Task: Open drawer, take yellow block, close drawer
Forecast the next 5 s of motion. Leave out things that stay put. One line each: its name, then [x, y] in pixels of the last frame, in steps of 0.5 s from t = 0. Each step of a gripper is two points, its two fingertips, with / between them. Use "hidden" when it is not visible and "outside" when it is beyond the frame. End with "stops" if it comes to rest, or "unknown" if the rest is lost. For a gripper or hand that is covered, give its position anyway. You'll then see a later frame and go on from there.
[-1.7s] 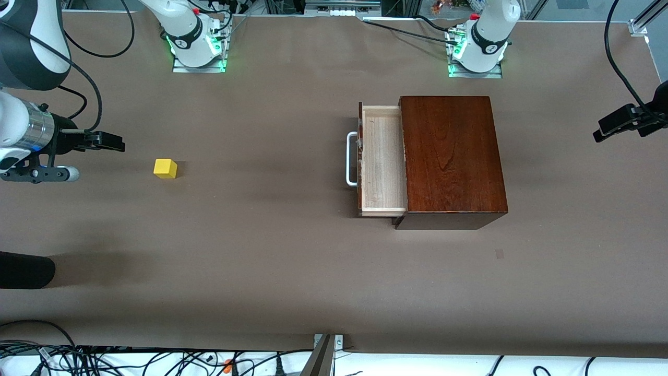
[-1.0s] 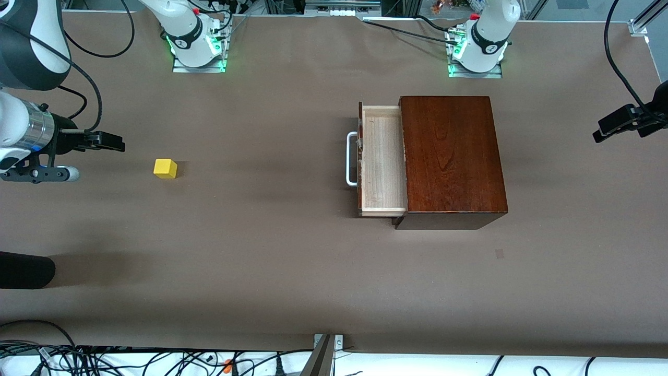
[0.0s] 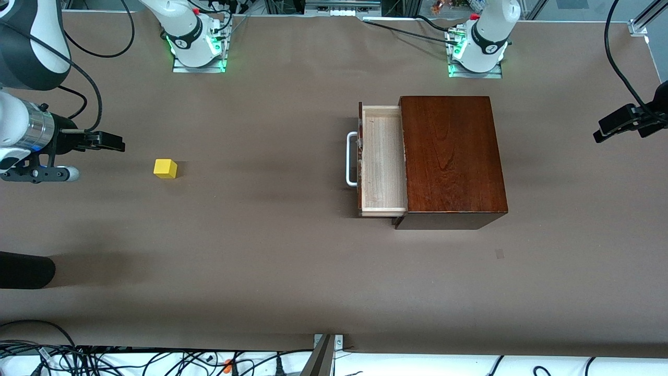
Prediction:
robot's left gripper: [597, 138]/[639, 133] [597, 138]/[639, 133] [596, 138]/[638, 133] [596, 138]/[638, 133] [596, 138]/[638, 133] [596, 138]/[638, 133] [596, 138]/[638, 134] [588, 137]/[631, 134] [513, 123]/[557, 129] [413, 120]/[453, 126] [349, 141]/[385, 143]

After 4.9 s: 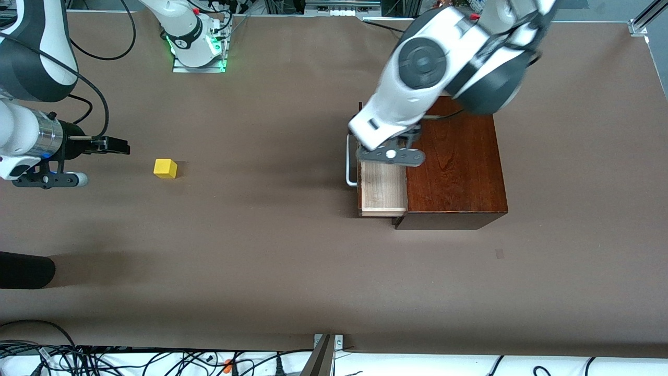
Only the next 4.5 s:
wooden drawer with white handle: [403, 160] [403, 160] [403, 160] [403, 160] [406, 160] [412, 161] [423, 161] [435, 161] stops
robot's left gripper: [361, 136]/[397, 140] [323, 146]/[356, 147] [332, 151]/[344, 152] [348, 164]/[349, 164] [357, 172]/[357, 173] [362, 174]/[362, 174] [368, 174]/[368, 174] [399, 182]/[400, 182] [394, 184]/[400, 186] [390, 180]/[423, 186]

